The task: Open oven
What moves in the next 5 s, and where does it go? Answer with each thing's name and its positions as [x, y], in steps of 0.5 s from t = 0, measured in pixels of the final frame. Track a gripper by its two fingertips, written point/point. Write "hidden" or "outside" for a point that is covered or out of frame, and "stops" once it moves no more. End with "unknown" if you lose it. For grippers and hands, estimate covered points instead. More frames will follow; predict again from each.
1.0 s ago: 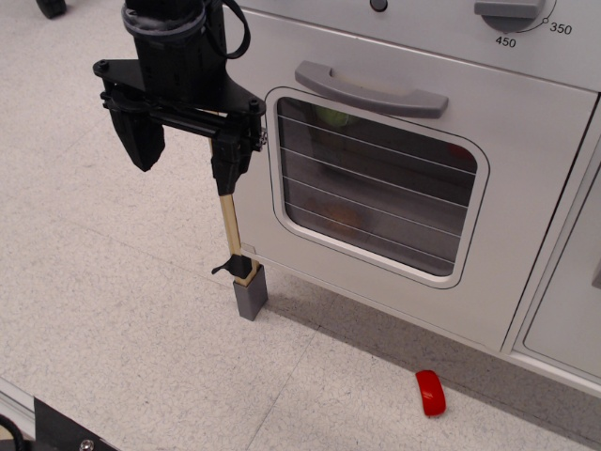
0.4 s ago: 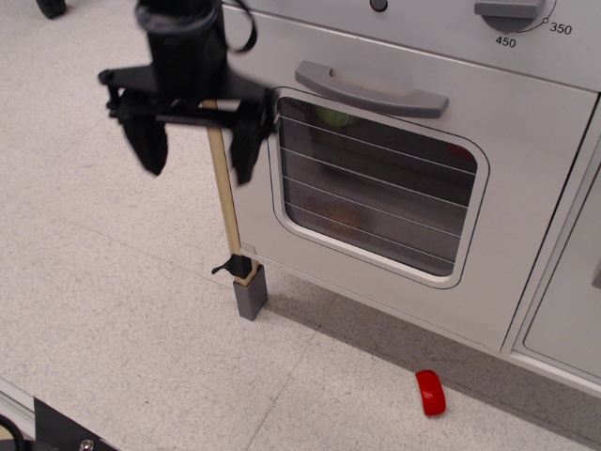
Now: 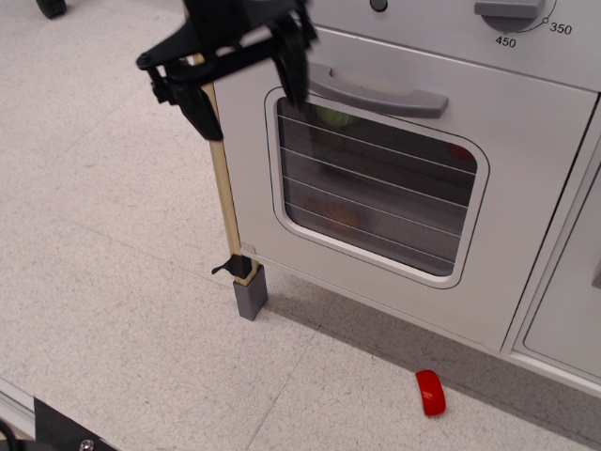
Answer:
white oven door with window and gray handle: [385, 180] [385, 180] [385, 180] [383, 183] [376, 197] [355, 216] [359, 214] [359, 214] [357, 216] [314, 237] [228, 263]
black two-finger gripper: [217, 141]/[299, 107] [275, 121]/[311, 63] [340, 130]/[356, 65] [343, 148]/[360, 86] [320, 168]/[347, 104] [247, 196]/[282, 136] [286, 170]/[329, 107] [403, 159]/[441, 97] [409, 212]/[455, 146] [321, 243]/[385, 178] [164, 239]/[242, 201]

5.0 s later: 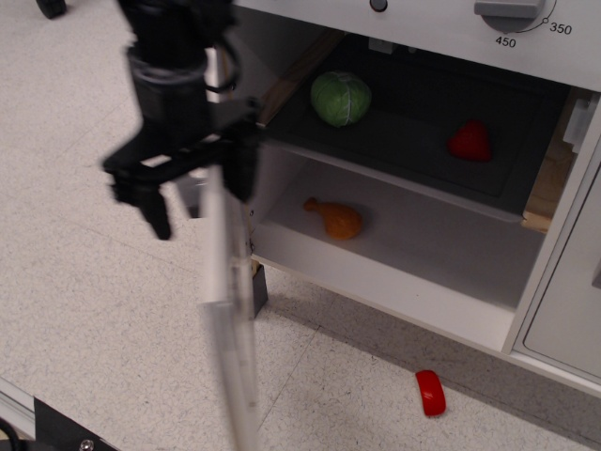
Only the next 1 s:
white oven door with window and gray handle: [228, 263] [198, 263] [199, 263]
black two-finger gripper: [164, 239]/[242, 201] [187, 212]/[261, 174] [291, 204]/[354, 162]

